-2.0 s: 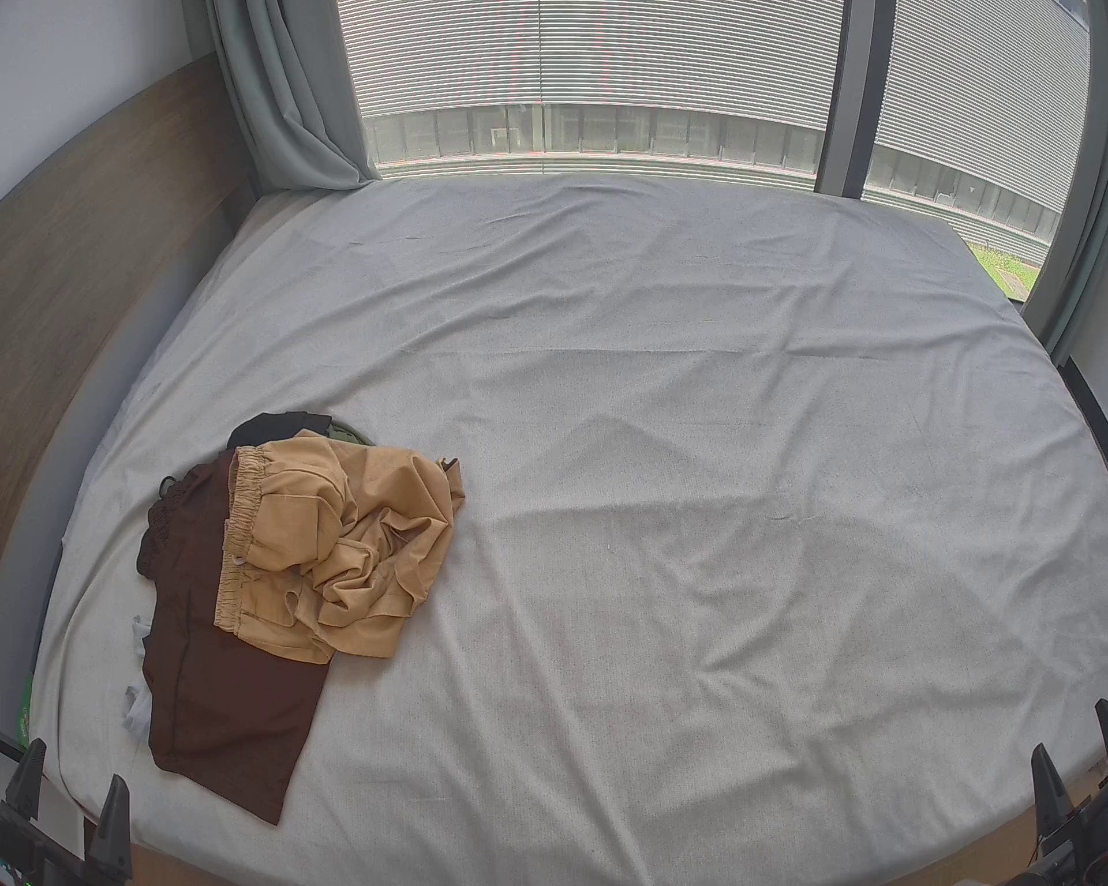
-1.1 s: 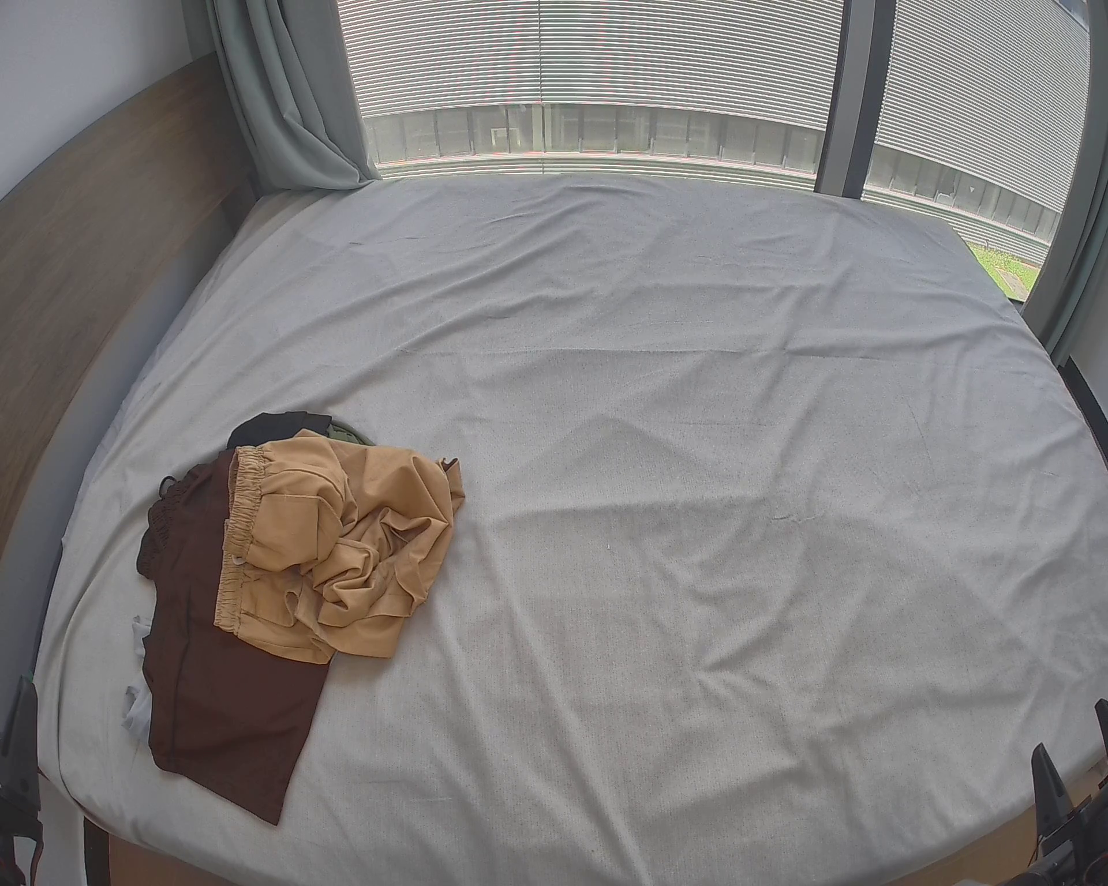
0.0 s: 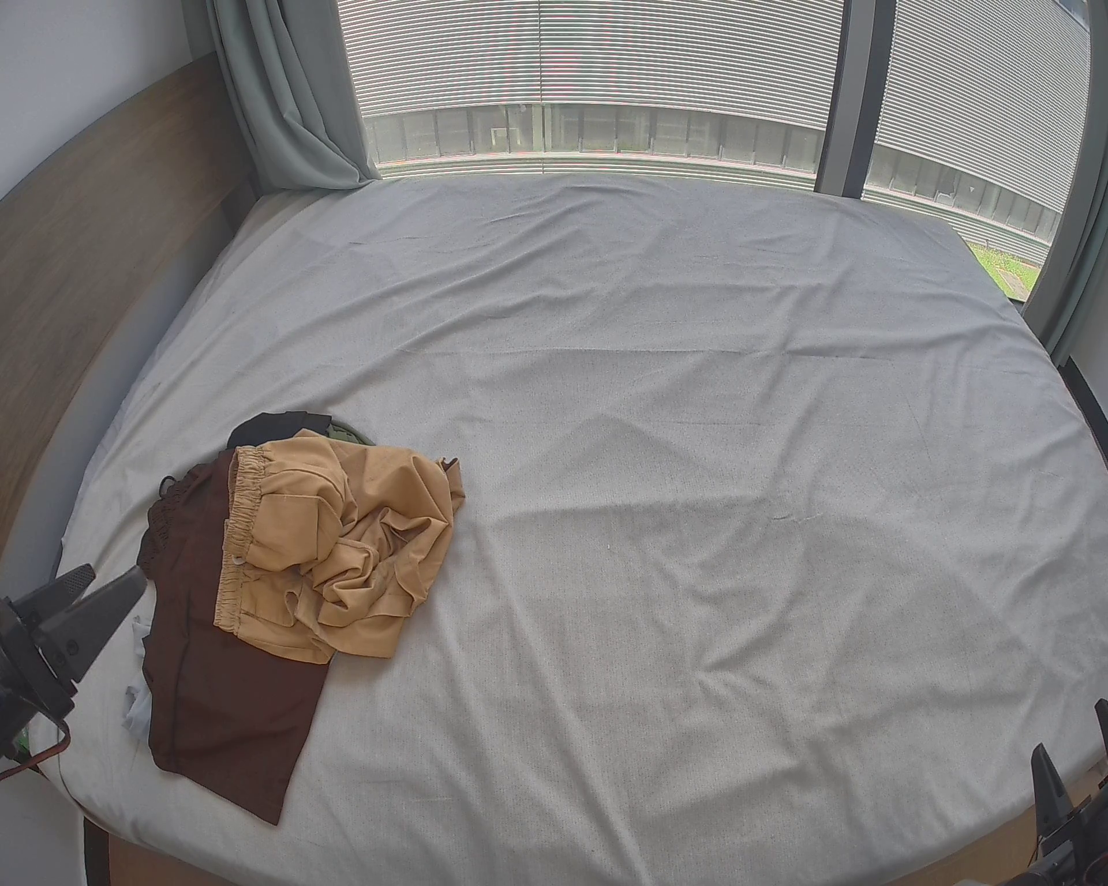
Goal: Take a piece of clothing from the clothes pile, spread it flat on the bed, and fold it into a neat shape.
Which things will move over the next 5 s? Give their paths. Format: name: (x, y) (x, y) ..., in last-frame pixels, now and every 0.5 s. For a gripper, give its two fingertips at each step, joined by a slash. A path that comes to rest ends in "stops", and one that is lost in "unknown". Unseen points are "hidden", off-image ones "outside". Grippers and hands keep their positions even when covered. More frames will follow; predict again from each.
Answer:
robot's left gripper: (91, 571)/(138, 578) (121, 541)/(168, 532) (154, 523)/(201, 510) (178, 513)/(223, 494) (198, 486)/(244, 465) (220, 488)/(265, 467) (237, 493)/(279, 471) (250, 503)/(291, 483) (268, 494)/(282, 486) (274, 496)/(276, 495) (265, 489)/(267, 487)

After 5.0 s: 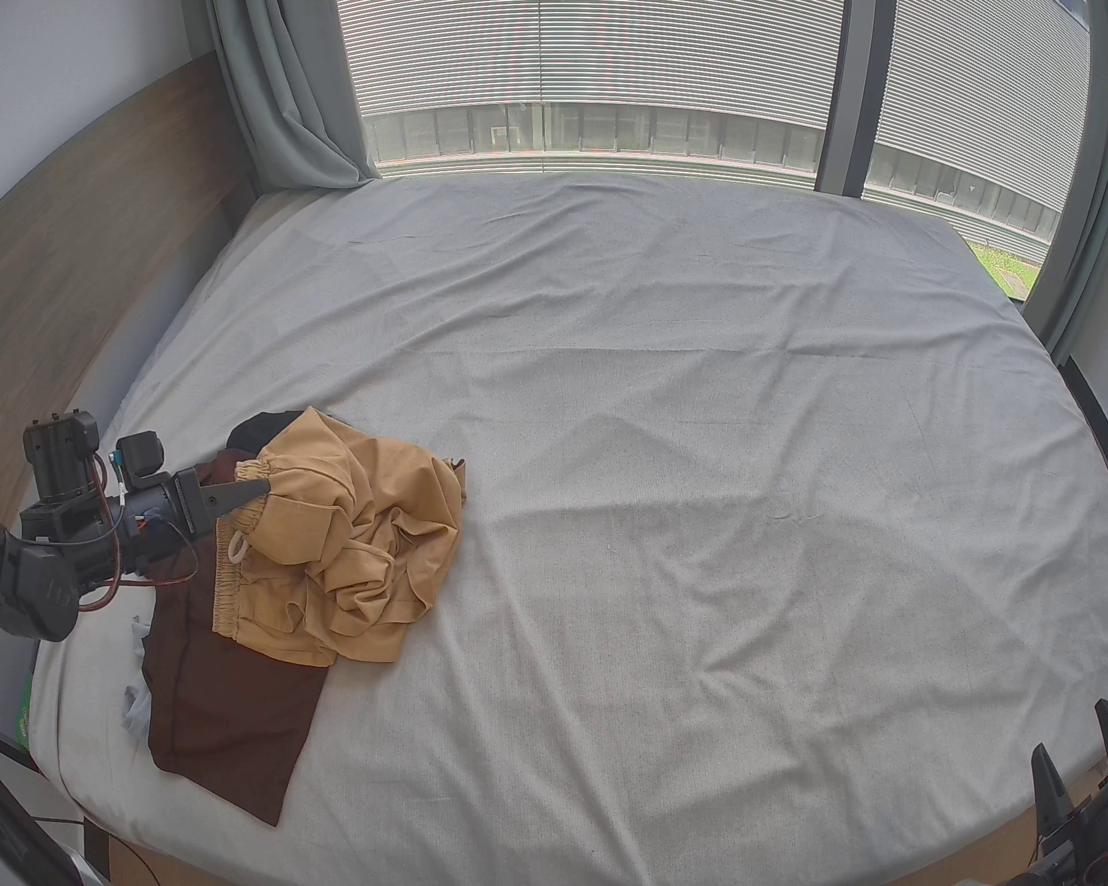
tan drawstring shorts: (338, 543) (341, 543) (349, 546) (368, 549) (406, 552) (452, 556) (516, 563) (595, 563) (676, 556) (758, 548) (731, 572)
robot's left gripper: (265, 489)/(267, 487) (262, 477)/(264, 476) (282, 490)/(284, 488) (310, 448)/(312, 445) (355, 412)/(357, 406) (423, 396)/(425, 389) (536, 412)/(539, 405) (681, 452)/(685, 446) (826, 456)/(831, 450) (903, 250)/(906, 239) (744, 342)/(747, 334)

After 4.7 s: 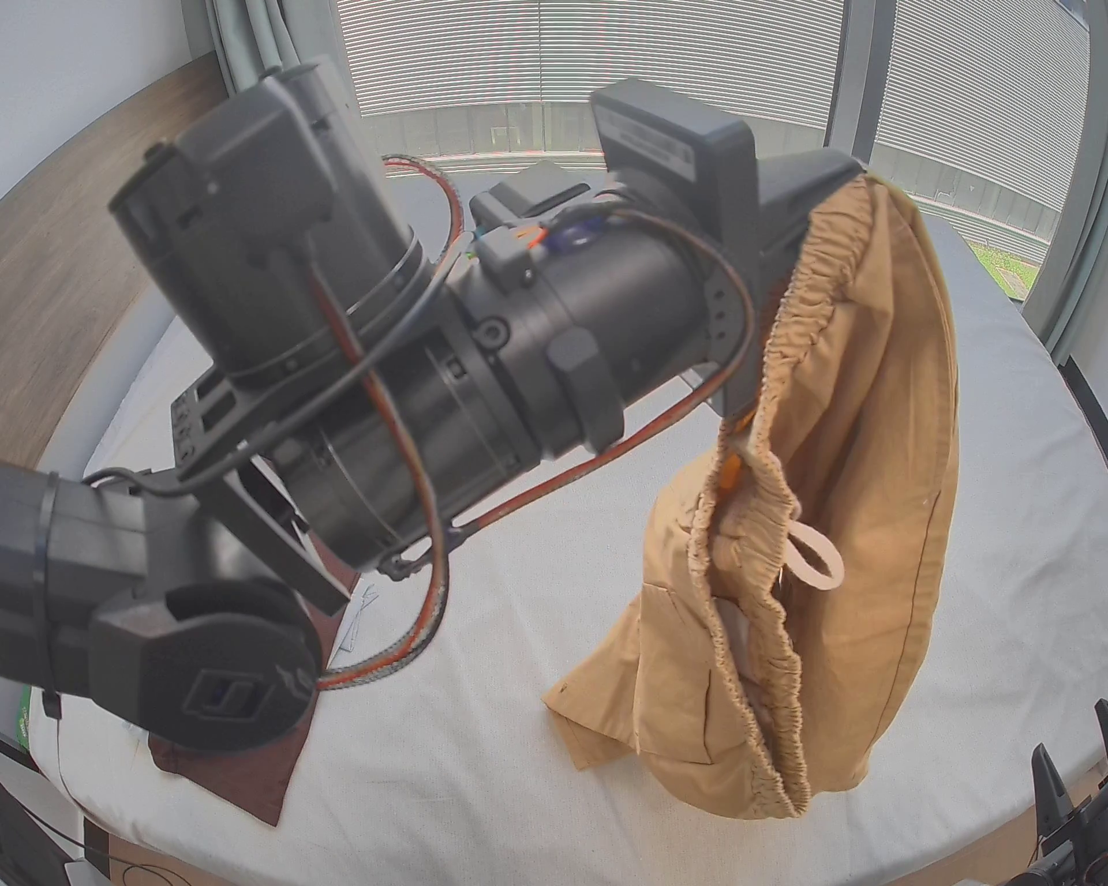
tan drawstring shorts: (791, 545) (692, 589) (623, 615) (605, 616) (593, 616) (586, 616) stops
robot's left gripper: (847, 178)/(848, 166) (682, 409)/(685, 403) (572, 451)/(575, 446) (495, 469)/(497, 466) (436, 467)/(438, 464) (386, 458)/(388, 456) (380, 479)/(382, 477) (380, 484)/(382, 482) (379, 481)/(381, 479) stops
robot's right gripper: (1040, 745)/(1099, 702) (1040, 745)/(1099, 702) (1040, 745)/(1099, 702) (1040, 745)/(1099, 702) (1040, 745)/(1099, 702) (1040, 745)/(1099, 702) (1040, 745)/(1099, 702) (1044, 742)/(1103, 695) (1081, 673)/outside (1020, 640)/(1065, 604) (954, 633)/(996, 597)

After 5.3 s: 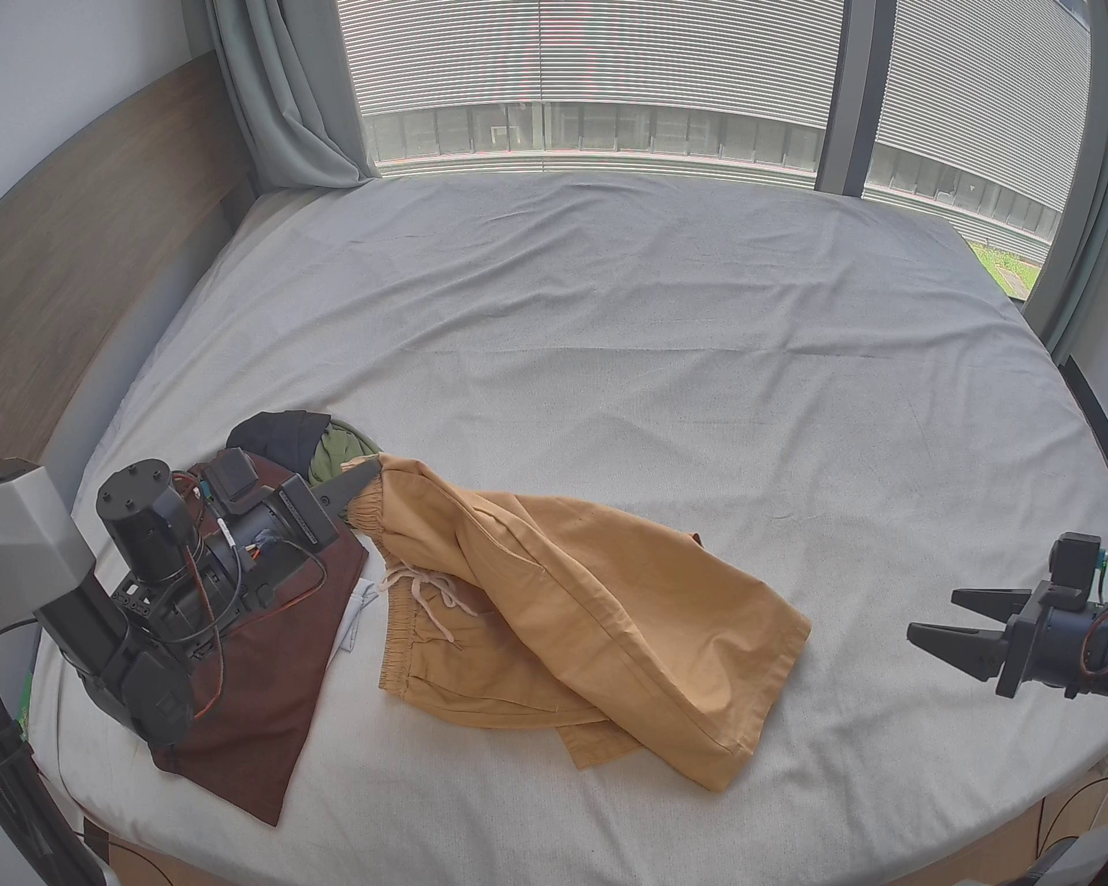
robot's left gripper: (374, 469)/(377, 467) (375, 471)/(378, 470) (376, 472)/(378, 470) (373, 471)/(376, 469) (374, 472)/(376, 470) (373, 469)/(375, 468) (369, 466)/(371, 465) (371, 469)/(374, 467) (372, 472)/(374, 471) (372, 474)/(374, 472) (356, 489)/(358, 488)
robot's right gripper: (910, 627)/(953, 593) (847, 674)/(893, 645) (809, 718)/(854, 692) (762, 734)/(807, 714) (734, 752)/(780, 734) (706, 757)/(750, 740) (694, 785)/(739, 769) (689, 770)/(733, 752) (714, 751)/(716, 750) (746, 677)/(748, 677) (803, 546)/(804, 547)

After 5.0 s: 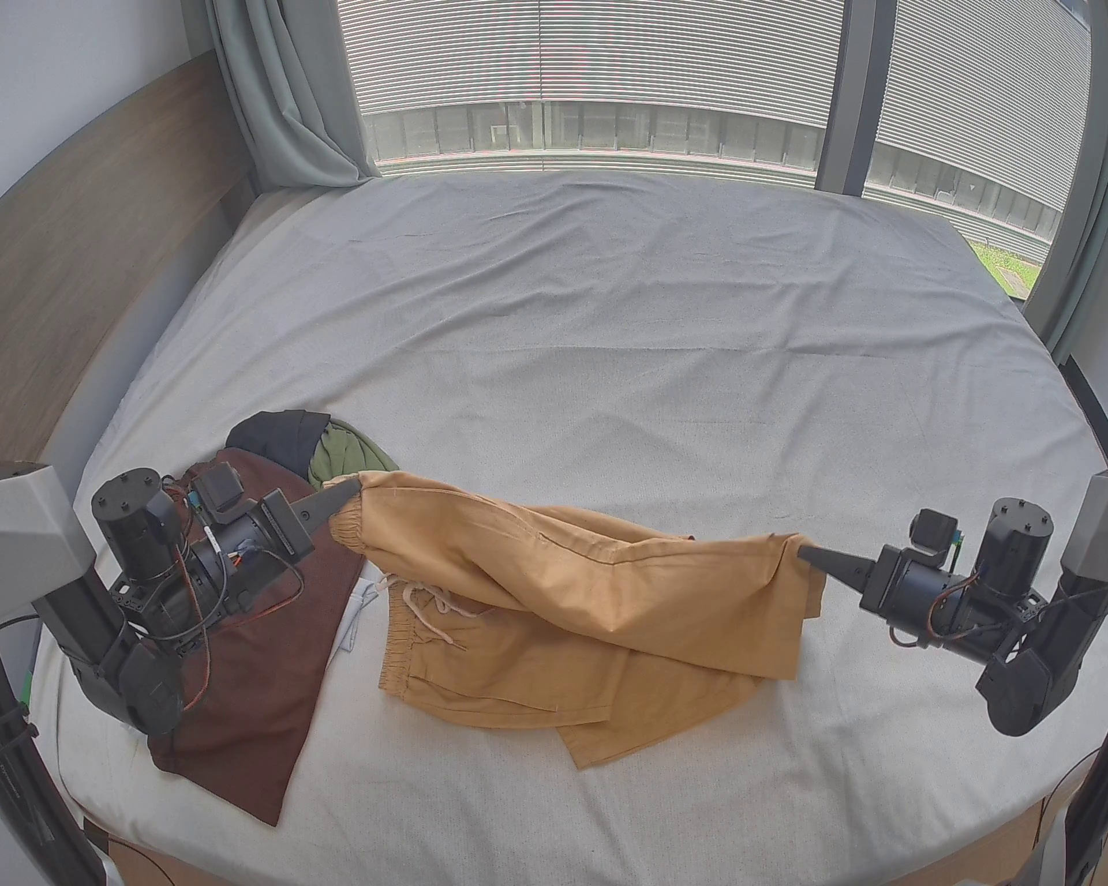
tan drawstring shorts: (566, 611) (563, 618) (563, 618) (563, 618) (563, 616) (563, 604) (563, 592) (561, 578) (557, 567) (559, 555) (564, 547)
robot's left gripper: (356, 489)/(358, 488) (352, 503)/(354, 501) (351, 499)/(353, 497) (350, 497)/(352, 495) (349, 494)/(351, 493) (349, 476)/(351, 475) (339, 445)/(341, 444) (324, 426)/(326, 424) (296, 417)/(298, 416) (284, 416)/(285, 415) (284, 418)/(285, 416)
robot's right gripper: (803, 546)/(804, 547) (782, 565)/(783, 566) (750, 569)/(779, 585) (735, 558)/(765, 574) (744, 552)/(752, 556) (759, 537)/(760, 538) (779, 495)/(780, 496) (797, 460)/(798, 461) (808, 439)/(809, 439) (824, 414)/(825, 415) (846, 395)/(847, 396)

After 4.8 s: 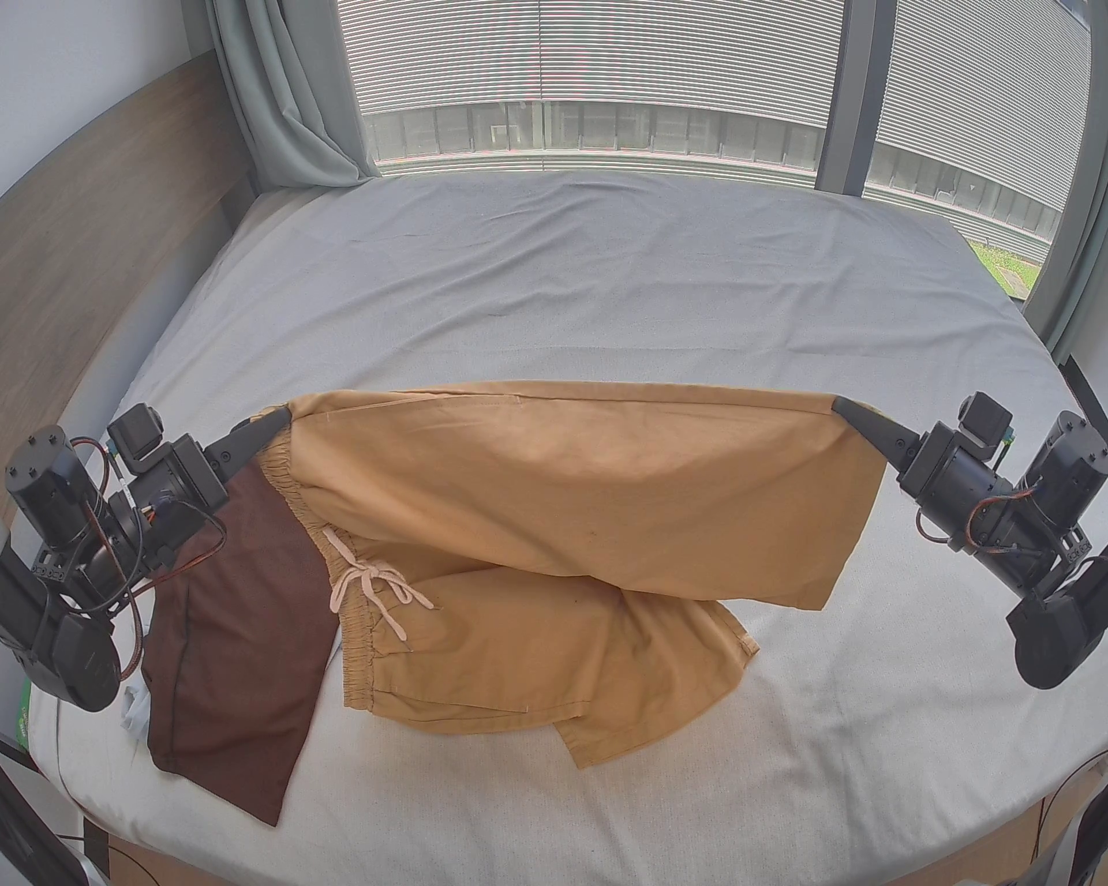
robot's left gripper: (283, 417)/(285, 416) (282, 417)/(283, 416) (282, 420)/(283, 418) (289, 416)/(291, 415) (306, 399)/(308, 398) (339, 398)/(341, 397) (349, 399)/(351, 397) (351, 393)/(352, 391) (357, 391)/(359, 389) (359, 420)/(382, 379) (351, 435)/(376, 393)
robot's right gripper: (840, 399)/(841, 400) (852, 394)/(853, 396) (858, 390)/(859, 391) (843, 374)/(844, 375) (815, 361)/(816, 363) (792, 369)/(793, 370) (772, 360)/(774, 361) (755, 355)/(756, 356) (745, 351)/(746, 352) (741, 362)/(764, 382) (757, 418)/(780, 441)

